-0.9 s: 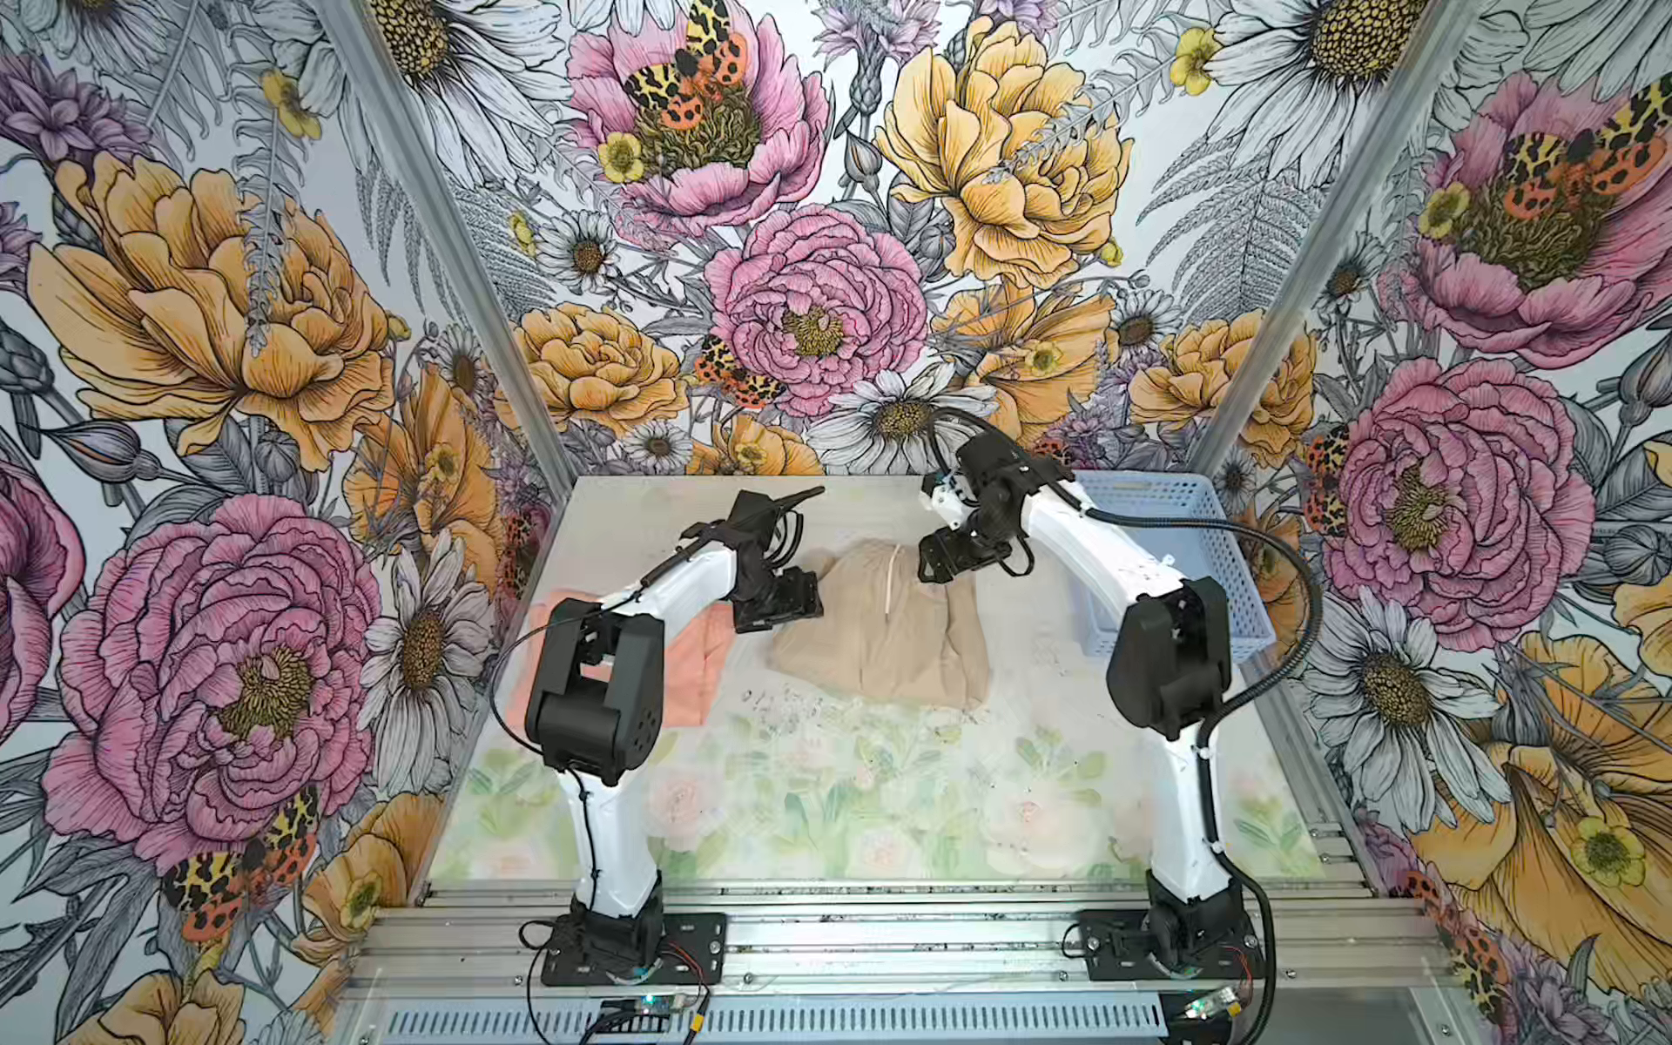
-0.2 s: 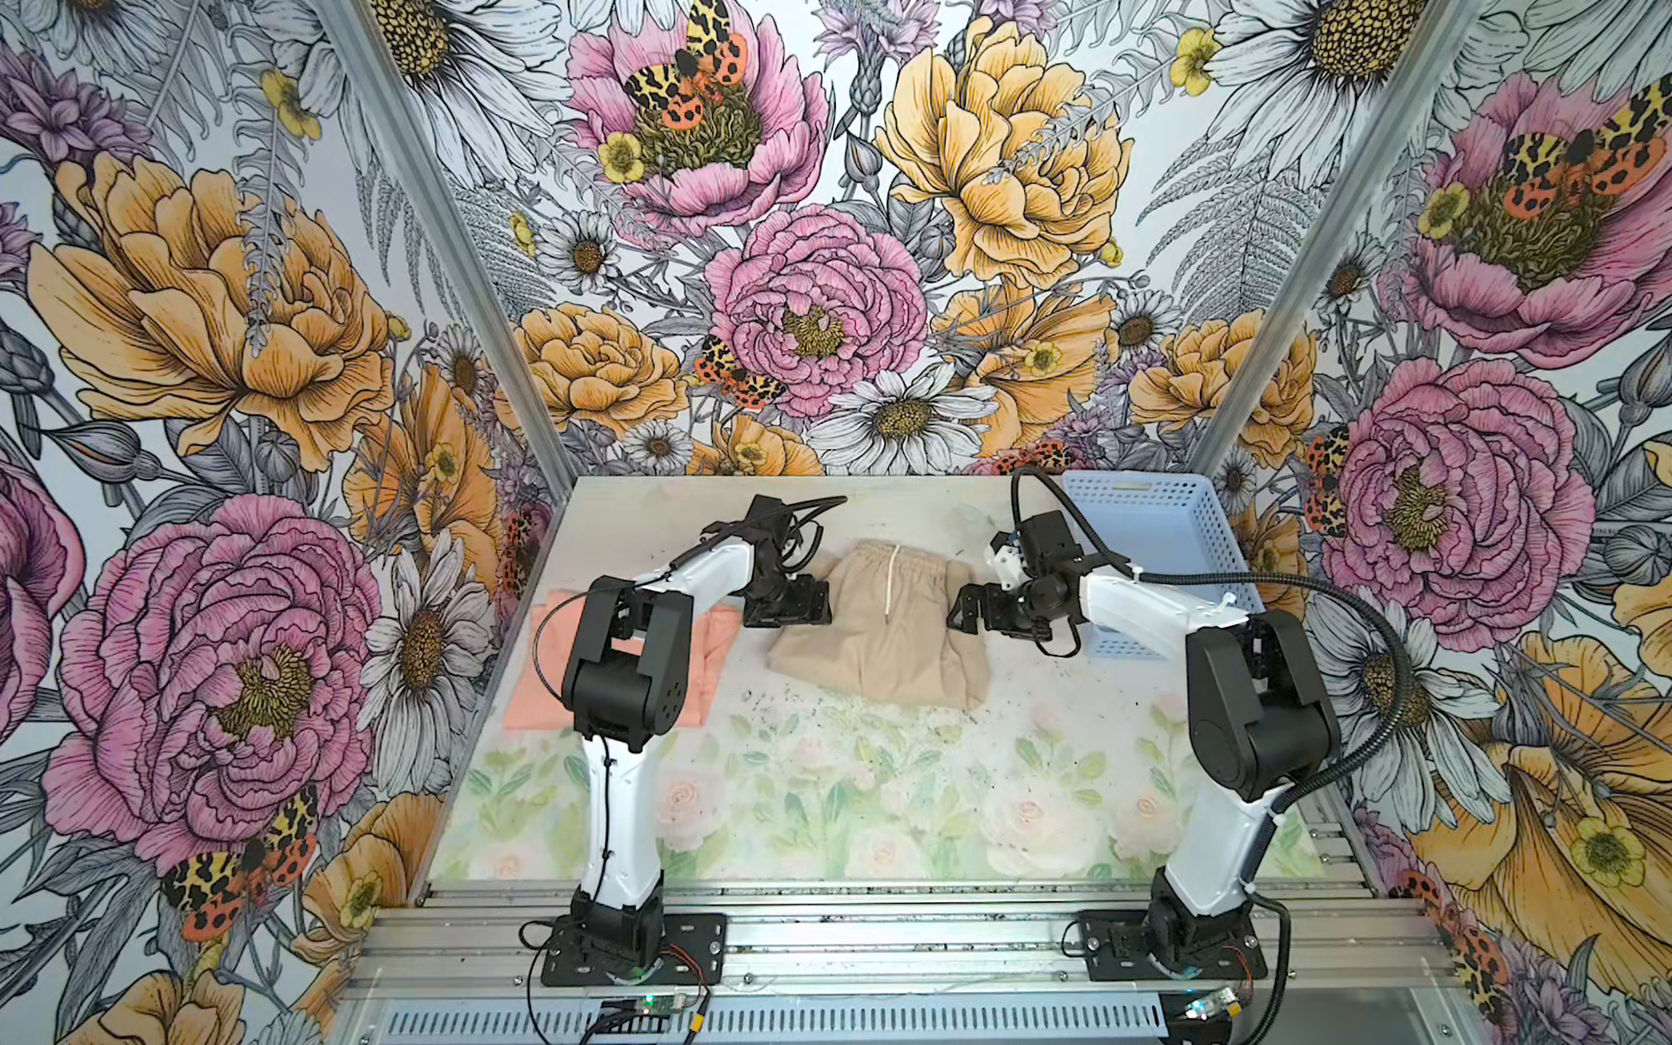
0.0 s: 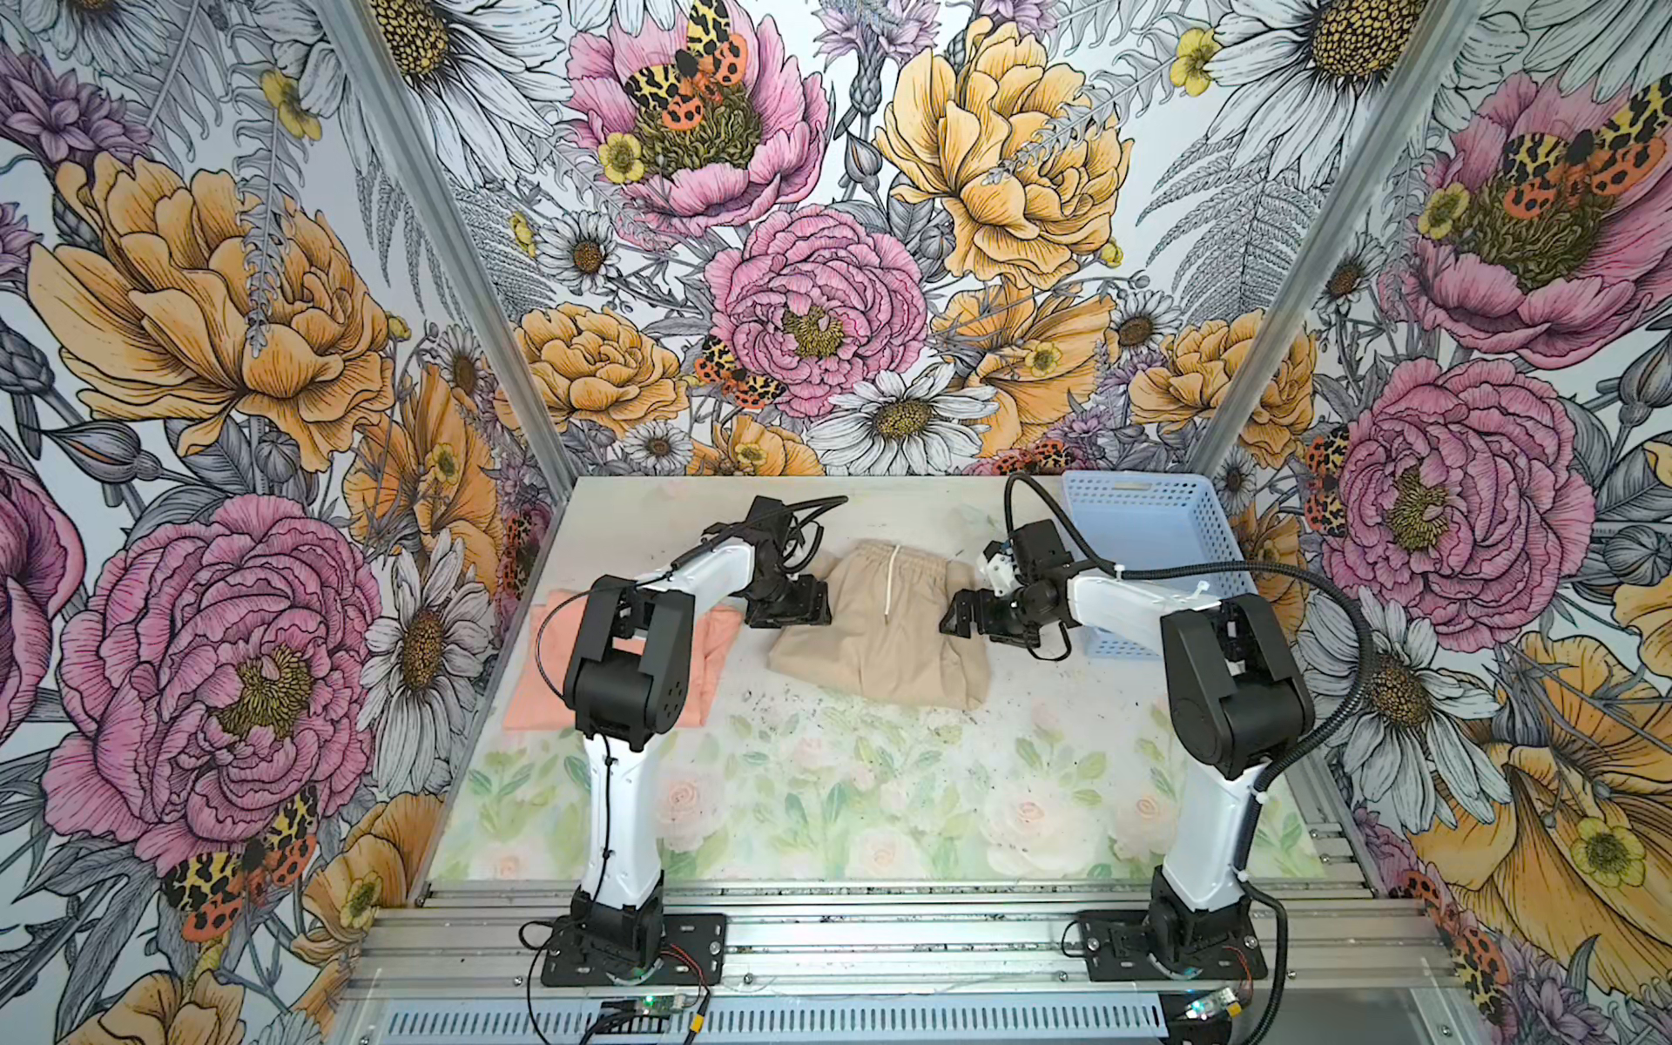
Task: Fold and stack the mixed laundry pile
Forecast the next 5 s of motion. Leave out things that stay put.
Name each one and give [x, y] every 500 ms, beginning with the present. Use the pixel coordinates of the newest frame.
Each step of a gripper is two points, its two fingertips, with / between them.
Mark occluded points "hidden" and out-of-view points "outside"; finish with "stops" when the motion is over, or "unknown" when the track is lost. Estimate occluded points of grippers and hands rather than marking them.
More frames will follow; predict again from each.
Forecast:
beige drawstring shorts: [883, 627] [883, 627] [879, 627] [875, 627] [833, 629] [724, 625] [637, 646] [623, 652] stops
left gripper: [833, 622]/[828, 583] [831, 622]/[824, 585] [824, 626]/[821, 608] [821, 629]/[818, 620] [776, 616]/[774, 608] [661, 614]/[658, 605] [570, 623]/[567, 612] [561, 630]/[556, 620] [564, 628]/[553, 606] [579, 617]/[559, 579] [647, 628]/[632, 580]
right gripper: [940, 630]/[954, 596] [929, 625]/[947, 593] [934, 627]/[944, 611] [933, 627]/[939, 621] [894, 627]/[898, 620] [786, 619]/[789, 611] [698, 640]/[702, 633] [685, 642]/[690, 634] [698, 641]/[710, 621] [727, 628]/[749, 592] [853, 609]/[870, 574]

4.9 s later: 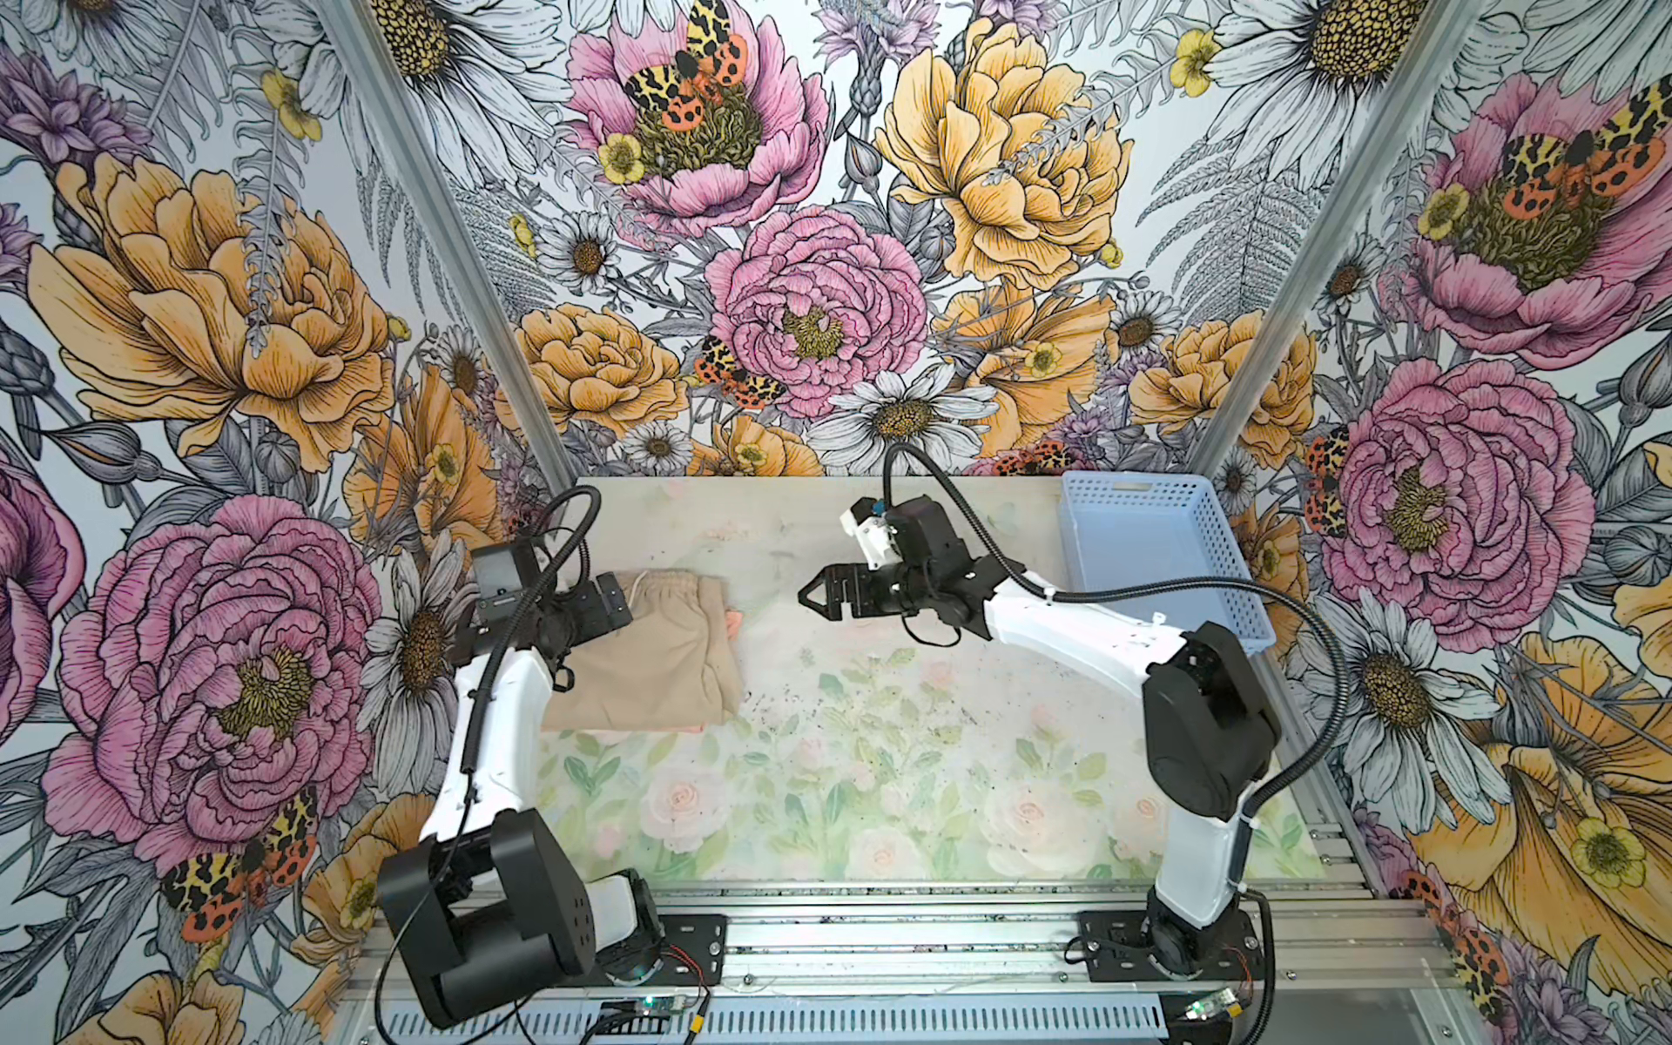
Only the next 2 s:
left gripper: [632, 619]/[614, 572] [687, 651]/[682, 601] [695, 637]/[672, 603] [703, 624]/[662, 605] [708, 617]/[656, 606]
right gripper: [797, 601]/[823, 570] [1008, 630]/[998, 588] [1032, 637]/[1030, 594] [1057, 644]/[1062, 600] [1071, 648]/[1082, 603]

